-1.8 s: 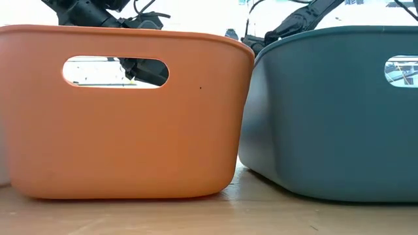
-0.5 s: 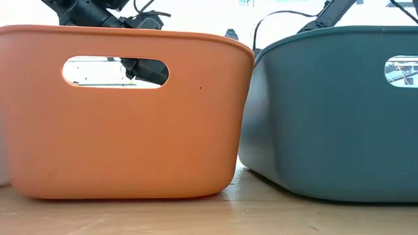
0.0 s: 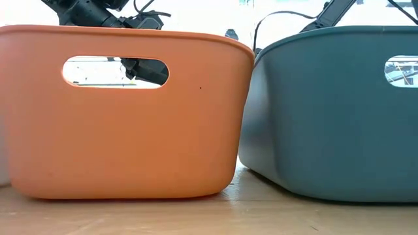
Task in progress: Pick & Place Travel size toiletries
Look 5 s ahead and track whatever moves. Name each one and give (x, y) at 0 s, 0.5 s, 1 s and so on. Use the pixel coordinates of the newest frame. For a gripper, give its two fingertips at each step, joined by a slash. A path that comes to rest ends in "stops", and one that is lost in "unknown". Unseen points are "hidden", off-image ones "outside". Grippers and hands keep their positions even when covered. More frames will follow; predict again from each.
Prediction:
clear plastic toiletry packet: hidden hidden hidden hidden hidden (231, 40) (231, 39) (231, 39) (230, 39) (196, 35) (144, 68)
left gripper: (181, 85)/(176, 89) (181, 85)/(176, 89) (181, 85)/(176, 89) (182, 84)/(177, 88) (195, 64)/(190, 71) (221, 25)/(216, 39) (233, 12)/(225, 29) (234, 17)/(227, 29) (232, 22)/(230, 26) (207, 13)/(208, 24) (151, 67)/(142, 75)
right gripper: (227, 142)/(246, 145) (230, 145)/(236, 146) (229, 139)/(235, 140) (230, 113)/(235, 116) (233, 71)/(236, 75) (233, 40)/(234, 45) (231, 38)/(232, 43) (229, 37)/(231, 42) (229, 37)/(231, 44) (247, 39)/(250, 52) (252, 37)/(251, 50)

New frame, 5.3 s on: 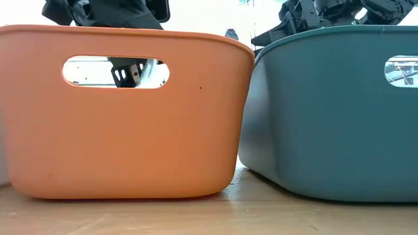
left gripper: (145, 73)/(133, 84) (166, 41)/(157, 54) (178, 34)/(171, 45) (181, 59)/(174, 66) (188, 69)/(182, 76) (192, 62)/(187, 69) (208, 47)/(203, 56) (227, 35)/(222, 46) (240, 22)/(233, 35) (244, 17)/(238, 32) (249, 18)/(243, 33)
right gripper: (251, 41)/(252, 54) (243, 76)/(252, 87) (229, 114)/(245, 122) (218, 141)/(232, 144) (221, 128)/(227, 130) (233, 92)/(237, 95) (248, 58)/(251, 62) (245, 41)/(247, 45) (246, 39)/(248, 44) stops

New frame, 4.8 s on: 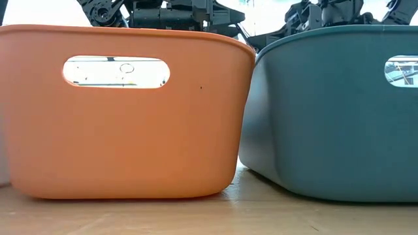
clear packet with dark toiletry: (248, 40) (250, 40) (250, 40) (248, 40) (226, 43) (160, 68) hidden hidden hidden hidden hidden
left gripper: (245, 16)/(240, 31) (255, 22)/(247, 36) (254, 22)/(248, 35) (251, 24)/(249, 28) (231, 28)/(229, 31) (160, 65)/(155, 68) (144, 90)/(119, 95) (161, 76)/(129, 89) (167, 62)/(150, 71) (168, 63)/(161, 67) (168, 67)/(164, 75)
right gripper: (246, 38)/(248, 42) (247, 37)/(249, 41) (247, 37)/(249, 42) (248, 39)/(252, 48) (257, 47)/(262, 61) (270, 43)/(275, 58) (275, 41)/(280, 57) (275, 52)/(281, 67) (248, 85)/(259, 96) (227, 112)/(240, 120) (223, 130)/(235, 135)

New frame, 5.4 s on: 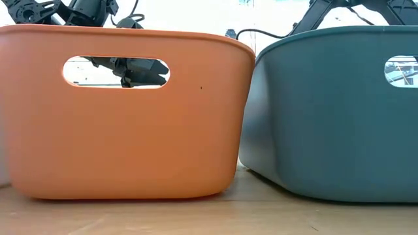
clear packet with white toiletry: hidden hidden hidden hidden hidden hidden (233, 43) (234, 37) (235, 36) (236, 36) (217, 43)
left gripper: (168, 70)/(166, 82) (168, 71)/(166, 82) (168, 72)/(165, 82) (168, 72)/(165, 82) (168, 72)/(165, 82) (169, 70)/(166, 82) (181, 39)/(179, 56) (222, 13)/(219, 30) (238, 14)/(235, 25) (245, 20)/(242, 25) (226, 32)/(221, 37)
right gripper: (220, 145)/(231, 147) (226, 119)/(237, 122) (230, 102)/(241, 106) (230, 121)/(239, 125) (230, 141)/(237, 143) (226, 111)/(232, 114) (232, 52)/(234, 56) (234, 33)/(236, 38) (234, 32)/(236, 37) (234, 32)/(236, 37) (250, 38)/(253, 46)

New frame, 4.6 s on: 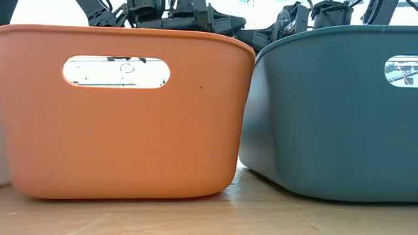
clear packet with white toiletry: (236, 36) (212, 45) (189, 53) (165, 65) (148, 87) hidden hidden hidden hidden hidden hidden
left gripper: (246, 22)/(244, 25) (221, 34)/(215, 40) (195, 47)/(186, 55) (170, 63)/(158, 72) (150, 88)/(133, 93) (162, 92)/(123, 101) (169, 82)/(146, 97) (175, 78)/(159, 91) (182, 75)/(172, 86) (185, 73)/(180, 83) (185, 73)/(180, 83)
right gripper: (234, 32)/(236, 37) (254, 40)/(257, 48) (274, 48)/(278, 60) (290, 53)/(295, 67) (288, 48)/(293, 62) (288, 48)/(293, 62) (284, 56)/(290, 70) (261, 90)/(272, 99) (238, 123)/(254, 129) (225, 144)/(239, 147) (228, 127)/(234, 129)

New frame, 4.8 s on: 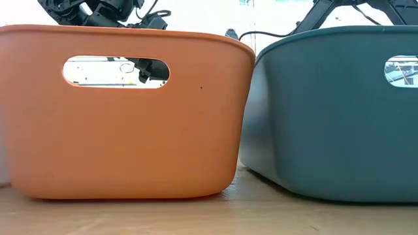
left gripper: (185, 73)/(180, 83) (185, 73)/(180, 83) (193, 64)/(188, 74) (207, 48)/(201, 58) (220, 32)/(215, 43) (221, 24)/(216, 36) (221, 16)/(217, 29) (225, 21)/(222, 32) (235, 22)/(232, 27) (237, 24)/(235, 28) (250, 28)/(248, 32)
right gripper: (227, 144)/(233, 146) (229, 101)/(235, 104) (232, 75)/(236, 79) (236, 61)/(239, 65) (239, 47)/(241, 52) (239, 46)/(241, 51) stops

